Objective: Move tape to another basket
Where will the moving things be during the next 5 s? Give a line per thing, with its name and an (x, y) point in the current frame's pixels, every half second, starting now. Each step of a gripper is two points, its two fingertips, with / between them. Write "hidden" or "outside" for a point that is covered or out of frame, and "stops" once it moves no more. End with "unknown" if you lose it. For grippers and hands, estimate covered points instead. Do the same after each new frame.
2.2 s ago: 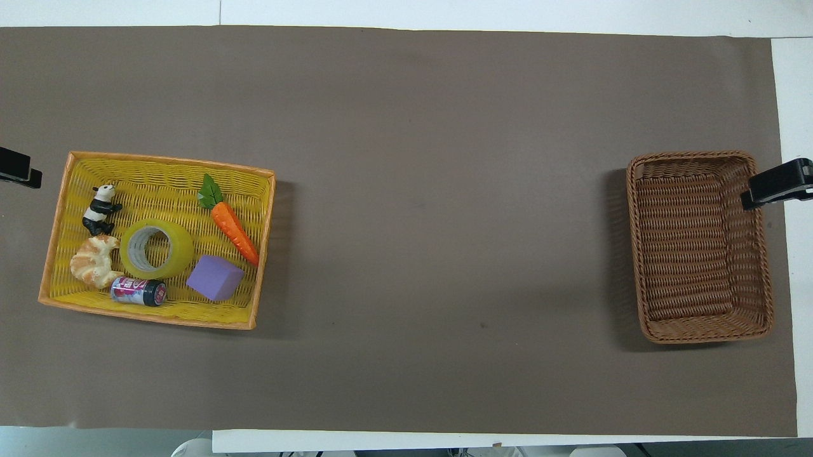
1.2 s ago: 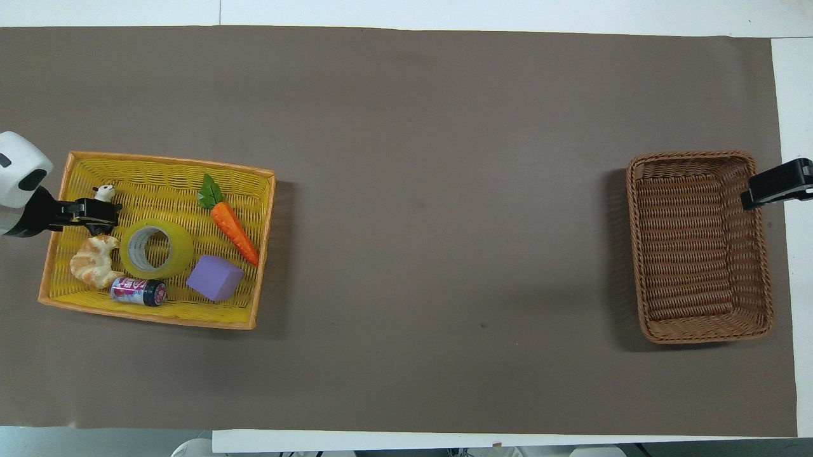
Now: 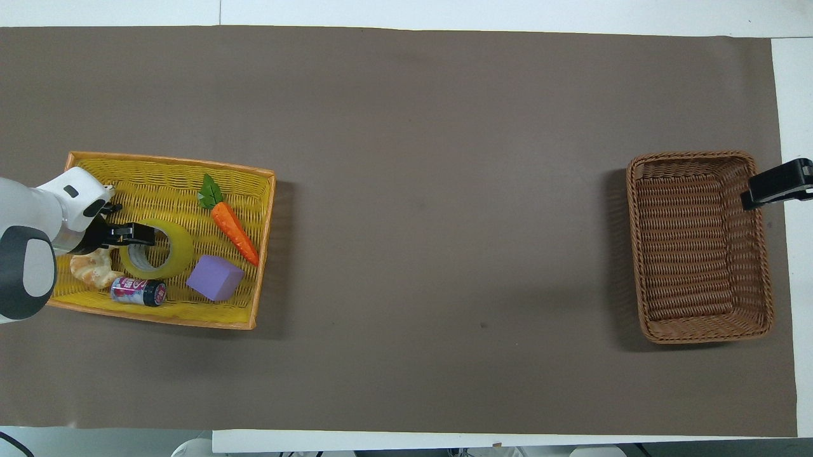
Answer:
yellow tape roll: (156, 249) (156, 249) (160, 246) (158, 203) (234, 163) (343, 156) (366, 153) (375, 161) stops
robot's left gripper: (147, 239)/(104, 242) (154, 245)/(114, 249) (150, 248)/(129, 250) (122, 220)/(111, 221) (218, 164)/(206, 165) (327, 145)/(316, 148) (351, 161)/(339, 163) (354, 165)/(343, 167) stops
robot's right gripper: outside/(747, 202) outside/(747, 202) outside/(747, 202) outside/(749, 201) outside/(750, 201) (698, 185)/(667, 172) (603, 161)/(578, 149) (490, 150)/(458, 149) (430, 166)/(398, 164) (420, 157)/(389, 150) (411, 160)/(378, 155)

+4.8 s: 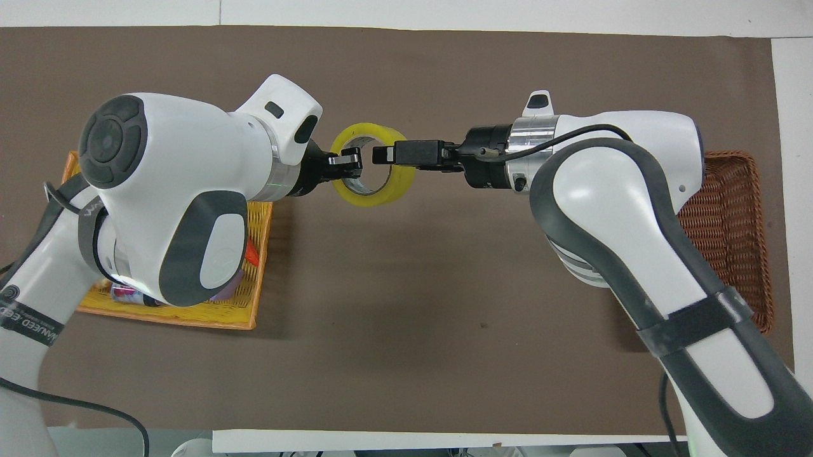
yellow tape roll: (372, 165) (371, 164) (370, 165) (370, 165) (420, 161) (559, 187) (699, 242) (707, 268) (703, 276) (696, 275) (694, 270)
robot's left gripper: (352, 168)/(341, 171) (351, 168)/(340, 170) (350, 169)/(339, 171) (354, 163)/(326, 170) (197, 119)/(138, 139) (7, 155)/outside (1, 167)/outside (49, 160)/outside (38, 164)/outside (58, 183)/outside (59, 190)/outside
robot's right gripper: (410, 160)/(377, 156) (408, 161)/(378, 157) (400, 162)/(381, 161) (400, 163)/(382, 162) (442, 155)/(427, 152) (597, 186)/(591, 182) (728, 246)/(727, 242) (724, 266)/(722, 264) (722, 269)/(718, 272) (711, 267)/(707, 270) (727, 260)/(717, 266)

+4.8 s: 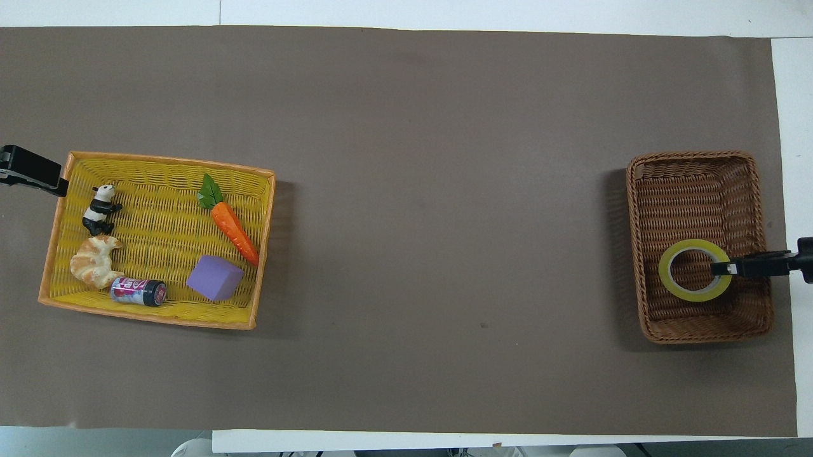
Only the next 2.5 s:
robot's right gripper: (718, 264)/(710, 269) (745, 242)/(729, 255) (798, 214)/(756, 233) outside/(774, 236) outside/(764, 219) outside/(775, 213)

